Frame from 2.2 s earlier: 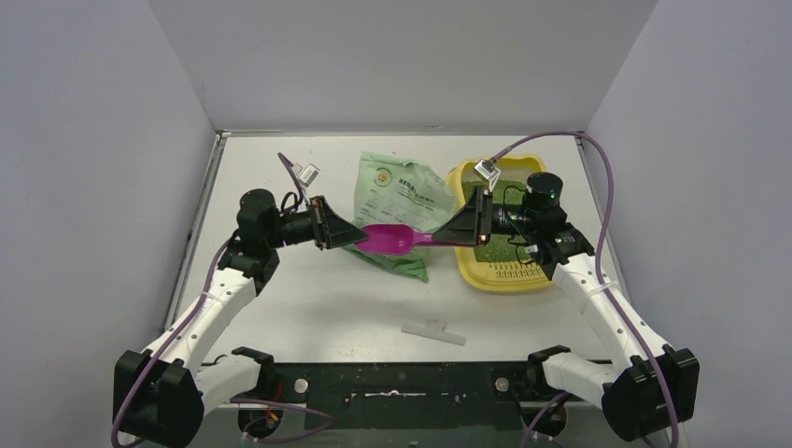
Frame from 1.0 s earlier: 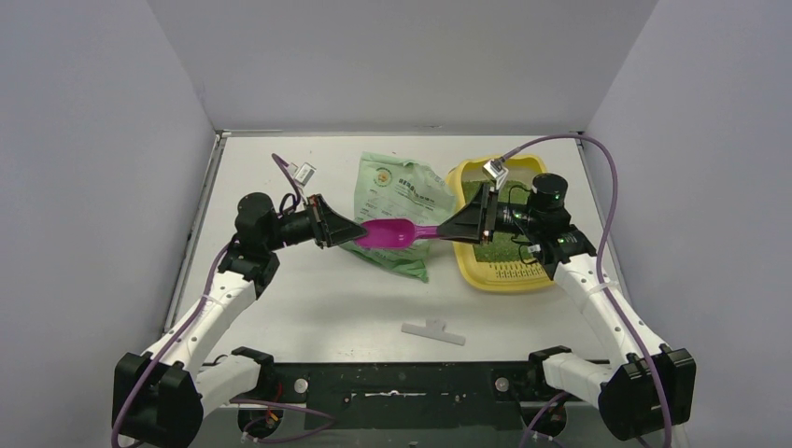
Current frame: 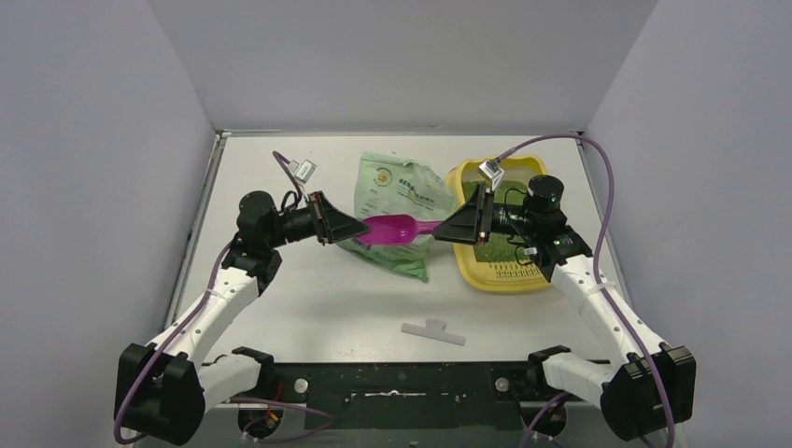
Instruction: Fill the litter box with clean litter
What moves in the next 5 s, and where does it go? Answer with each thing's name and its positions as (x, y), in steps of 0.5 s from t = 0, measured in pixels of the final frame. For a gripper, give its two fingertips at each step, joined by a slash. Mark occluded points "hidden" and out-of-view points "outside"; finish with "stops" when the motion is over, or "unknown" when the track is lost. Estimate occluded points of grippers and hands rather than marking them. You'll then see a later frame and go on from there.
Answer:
magenta scoop: (402, 229) (402, 229) (408, 224) (415, 217) (422, 211) (470, 199) (488, 199) (488, 198) (487, 203) (484, 218) (480, 239)
robot's left gripper: (369, 225)/(369, 225) (369, 226)/(370, 226) (370, 226)/(370, 227) (371, 226)/(371, 226) (343, 188)/(355, 187) (344, 150)/(360, 152) (377, 135)/(386, 152) (382, 167)/(388, 185) (379, 162)/(388, 184) (385, 135)/(394, 163) (387, 149)/(394, 176)
robot's right gripper: (433, 232)/(435, 235) (432, 230)/(434, 234) (434, 228)/(436, 231) (434, 229)/(435, 231) (449, 210)/(453, 212) (489, 198)/(498, 202) (498, 198)/(508, 201) (500, 196)/(510, 199) (500, 196)/(510, 200) (500, 226)/(509, 229) (497, 246)/(506, 248)

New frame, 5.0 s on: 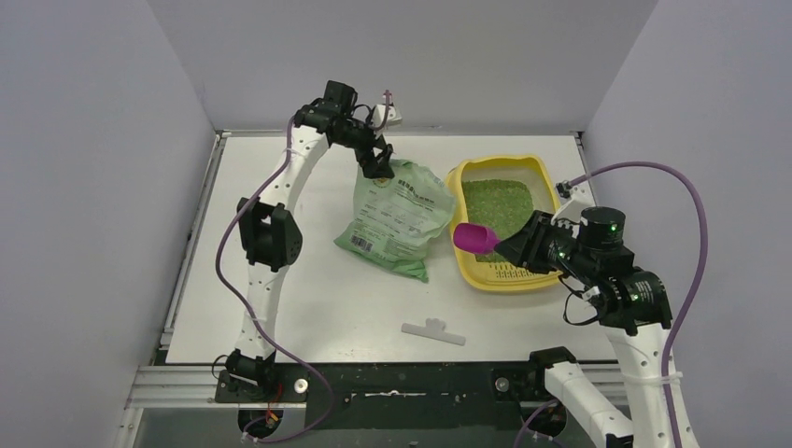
magenta scoop: (480, 240) (481, 237) (482, 233) (486, 225) (490, 218) (492, 207) (475, 205) (458, 211) (451, 224) (452, 218) (450, 215)
green litter bag: (397, 219) (397, 219) (397, 219) (397, 219) (397, 219) (395, 219) (392, 231) (389, 242) (388, 246) stops
robot's left gripper: (387, 149)/(394, 176) (385, 160)/(390, 182) (379, 150)/(387, 177) (379, 141)/(385, 168) (388, 153)/(392, 179) (388, 184)/(388, 186) (372, 207)/(372, 209) (369, 227)/(369, 229) (371, 229)/(371, 231) stops
robot's right gripper: (497, 246)/(506, 248) (496, 244)/(505, 245) (496, 236)/(505, 237) (501, 227)/(511, 229) (505, 222)/(515, 223) (507, 211)/(518, 213) (488, 203)/(497, 206) (477, 209)/(484, 211) (471, 222)/(480, 223) (473, 208)/(482, 208) (468, 217)/(477, 217)

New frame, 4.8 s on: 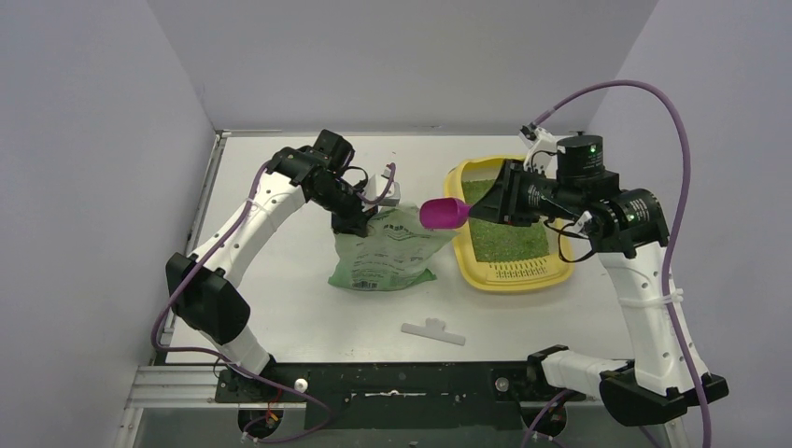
magenta scoop: (452, 213) (446, 218) (437, 224) (437, 230) (437, 231) hidden hidden (428, 239) stops
robot's left gripper: (367, 233)/(367, 236) (368, 234)/(368, 238) (370, 238)/(370, 240) (373, 230)/(373, 232) (367, 227)/(369, 245) (351, 242)/(356, 256) (359, 243)/(360, 245) (361, 247)/(362, 253) (373, 243)/(374, 252) (373, 245)/(374, 247) (367, 236)/(367, 239)
robot's right gripper: (471, 212)/(480, 213) (462, 217)/(471, 218) (438, 219)/(447, 219) (449, 234)/(458, 233) (432, 241)/(441, 240) (430, 241)/(440, 240) (440, 229)/(450, 228) (419, 247)/(428, 246) (417, 248)/(425, 249) (415, 243)/(421, 247) (421, 225)/(425, 231)

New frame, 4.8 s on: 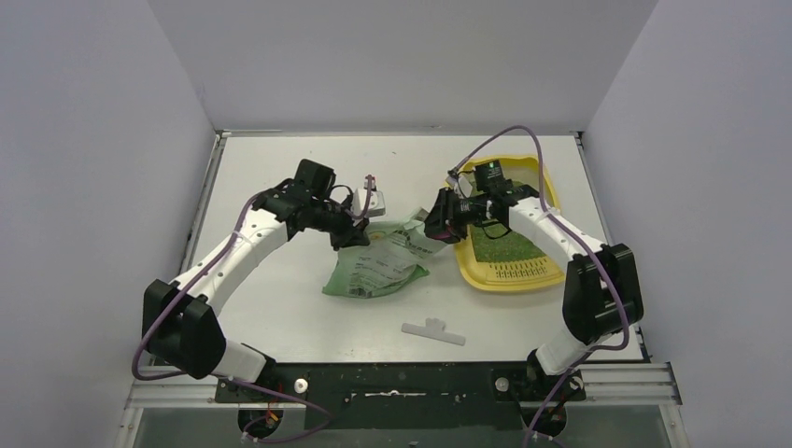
magenta scoop: (428, 238) (433, 230) (437, 222) (442, 221) (443, 215) (443, 216) (445, 224) (451, 227) (460, 225) (469, 223) (500, 203)
robot's right gripper: (416, 235)/(421, 240) (428, 219)/(431, 224) (441, 213)/(443, 219) (464, 213)/(464, 219) (473, 210)/(471, 217) (472, 213)/(469, 219) (472, 224)/(472, 230) (477, 221)/(477, 227) (488, 223)/(487, 229) (502, 222)/(501, 228) (530, 209)/(528, 216)

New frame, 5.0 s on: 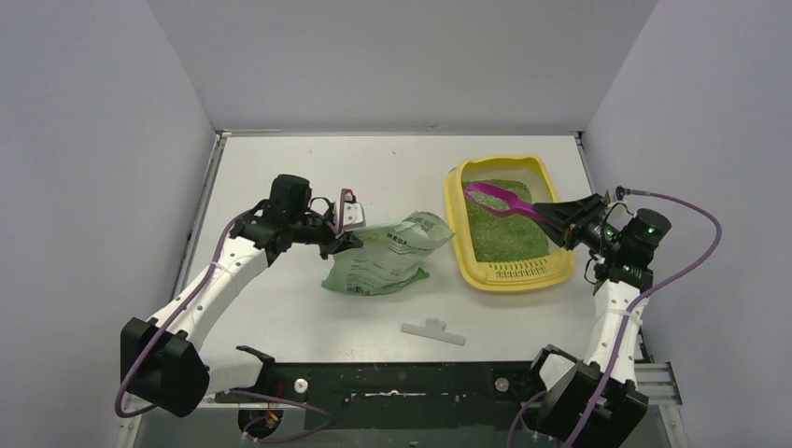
magenta scoop: (502, 202) (534, 203) (539, 195) (541, 231) (515, 219) (481, 229) (456, 236) hidden hidden hidden hidden
robot's left gripper: (363, 242)/(364, 244) (365, 245)/(365, 248) (364, 247)/(365, 250) (364, 248)/(365, 251) (365, 251)/(366, 254) (365, 252)/(366, 255) (366, 255)/(366, 257) (367, 256)/(367, 259) (360, 250)/(363, 269) (349, 266)/(353, 272) (371, 259)/(371, 261)
robot's right gripper: (535, 206)/(534, 213) (553, 202)/(554, 211) (548, 181)/(552, 189) (553, 225)/(560, 233) (538, 214)/(546, 221) (504, 216)/(510, 220) (473, 224)/(482, 227) (435, 227)/(444, 229) (410, 243)/(419, 244) (411, 249)/(420, 249) (437, 266)/(447, 267)

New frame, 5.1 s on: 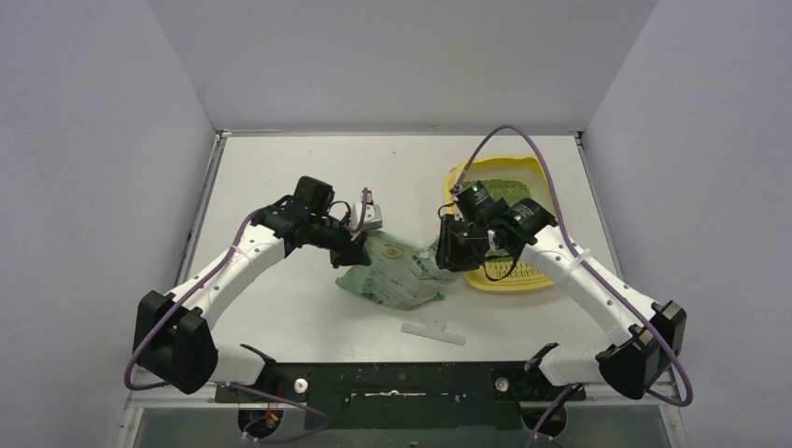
magenta scoop: hidden hidden hidden hidden hidden hidden hidden hidden (427, 241) (437, 235) (443, 231)
green litter bag: (396, 270) (388, 273) (375, 270) (360, 269) (355, 269) (356, 264) (371, 261) (375, 260) stops
robot's left gripper: (371, 260)/(371, 262) (364, 267)/(365, 269) (362, 264)/(362, 266) (363, 262)/(363, 263) (365, 260)/(366, 262) (362, 255)/(363, 257) (366, 249)/(366, 251) (365, 247)/(366, 249) (360, 244)/(361, 246) (360, 249)/(361, 250) (365, 257)/(366, 259)
robot's right gripper: (435, 269)/(445, 270) (414, 273)/(424, 273) (402, 272)/(410, 274) (385, 265)/(391, 269) (383, 265)/(387, 269) (384, 257)/(388, 261) (406, 248)/(409, 253) (421, 243)/(423, 249) (438, 235)/(439, 241) (455, 230)/(454, 236) (463, 228)/(461, 235)

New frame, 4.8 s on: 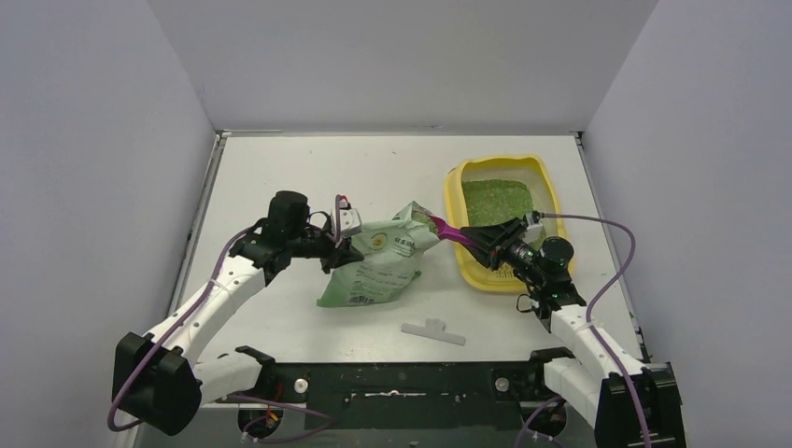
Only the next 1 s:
robot's left gripper: (364, 255)/(365, 257) (365, 248)/(368, 262) (373, 226)/(376, 250)

